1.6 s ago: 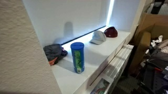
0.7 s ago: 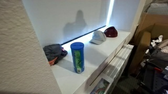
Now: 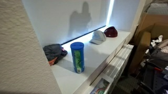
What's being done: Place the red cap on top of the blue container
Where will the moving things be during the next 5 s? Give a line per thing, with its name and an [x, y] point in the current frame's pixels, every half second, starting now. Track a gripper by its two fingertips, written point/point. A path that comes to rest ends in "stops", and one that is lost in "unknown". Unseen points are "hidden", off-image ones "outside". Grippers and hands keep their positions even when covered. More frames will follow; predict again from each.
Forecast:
red baseball cap: [111, 32] [111, 32] [111, 32] [111, 32] [111, 32] [111, 32] [111, 32] [111, 32] [111, 33] [110, 32] [112, 28]
gripper: outside [138, 1]/[129, 1] [140, 8]/[130, 9] [132, 16]/[124, 16] [129, 22]/[121, 21] [120, 21]/[114, 18] [114, 29]/[112, 25] [113, 30]/[111, 27] [113, 31]/[112, 28] [112, 30]/[112, 30] [114, 23]/[114, 23]

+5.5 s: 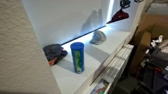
red baseball cap: [119, 17] [119, 3] [116, 4] [109, 6] [101, 8] [96, 15] [91, 23] [85, 13] [87, 24] [84, 26] [81, 27]
gripper: [121, 11]/[120, 11] outside outside outside outside outside [94, 8]/[94, 8] outside [89, 6]/[89, 6] [92, 14]/[92, 14] [88, 7]/[88, 7]

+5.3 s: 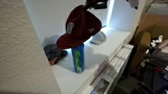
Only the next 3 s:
red baseball cap: [80, 28] [81, 30] [81, 29] [78, 27] [78, 33] [77, 40] [77, 47]
gripper: [84, 9]/[83, 9] [84, 18]/[83, 18] [84, 10]/[84, 10] [82, 12]/[81, 11] [81, 15]/[81, 14] [82, 15]/[80, 13] outside

